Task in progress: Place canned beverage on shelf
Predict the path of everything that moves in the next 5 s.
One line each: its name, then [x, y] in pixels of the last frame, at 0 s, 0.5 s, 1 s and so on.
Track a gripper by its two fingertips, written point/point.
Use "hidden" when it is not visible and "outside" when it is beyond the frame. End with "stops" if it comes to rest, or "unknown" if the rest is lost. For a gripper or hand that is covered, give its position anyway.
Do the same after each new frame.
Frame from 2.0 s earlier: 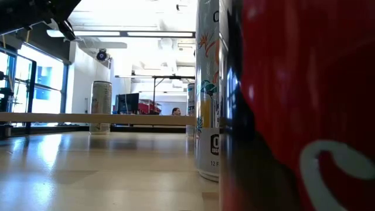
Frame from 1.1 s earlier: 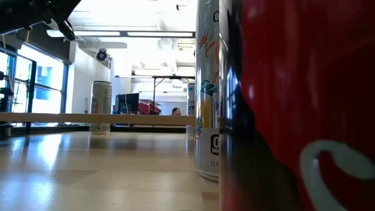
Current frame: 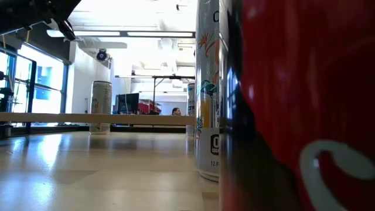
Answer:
robot's right gripper: [302, 35]/[302, 35] [301, 36]/[301, 36] [292, 29]/[292, 29] [296, 11]/[296, 11] [290, 23]/[290, 23] outside [285, 12]/[285, 12] [294, 36]/[294, 36] [292, 56]/[292, 56] [281, 79]/[283, 79] [273, 85]/[284, 83]

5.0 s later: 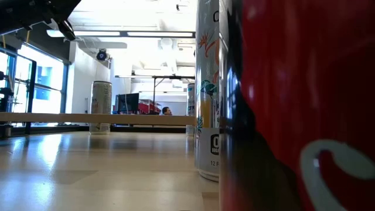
robot's right gripper: [273, 85]/[284, 83] [278, 100]/[292, 100] [281, 95]/[295, 96] [284, 96]/[298, 96] [279, 95]/[294, 96] [282, 99]/[298, 99] [278, 105]/[294, 105] [277, 105]/[290, 105] [275, 96]/[288, 97] [275, 95]/[285, 95] [269, 95]/[286, 95]

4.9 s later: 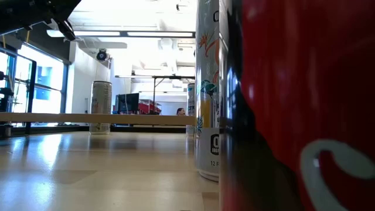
robot's right gripper: [272, 95]/[289, 95] [269, 102]/[285, 100] [269, 107]/[286, 107] [267, 107]/[284, 107] [265, 93]/[283, 93] [247, 63]/[266, 66] [238, 46]/[257, 52] [233, 40]/[252, 48] [237, 52]/[260, 60] [241, 73]/[262, 77] [232, 82]/[254, 85]

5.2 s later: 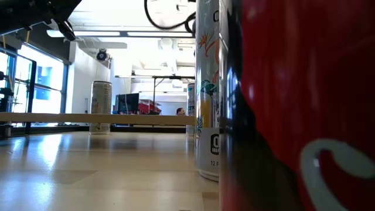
robot's right gripper: [231, 88]/[253, 91] [232, 92]/[256, 94] [238, 86]/[262, 88] [241, 93]/[264, 93] [239, 98]/[264, 98] [243, 97]/[273, 96] [243, 76]/[277, 78] [237, 52]/[272, 58] [235, 78]/[276, 84] [241, 87]/[281, 88] [238, 98]/[274, 102]

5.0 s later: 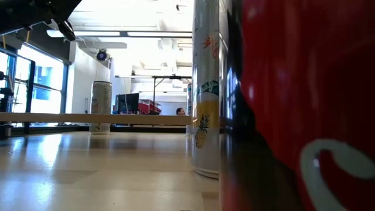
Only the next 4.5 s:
red Fanta can: hidden hidden hidden hidden hidden [200, 7] [168, 24] [149, 49] [139, 66] [136, 74]
robot's right gripper: [238, 98]/[274, 102] [241, 91]/[263, 93] [243, 78]/[266, 83] [239, 40]/[259, 50] [226, 7]/[244, 17] outside/[214, 1] [166, 10]/[181, 22] [148, 32]/[163, 44] [138, 49]/[154, 59] [134, 56]/[150, 66]

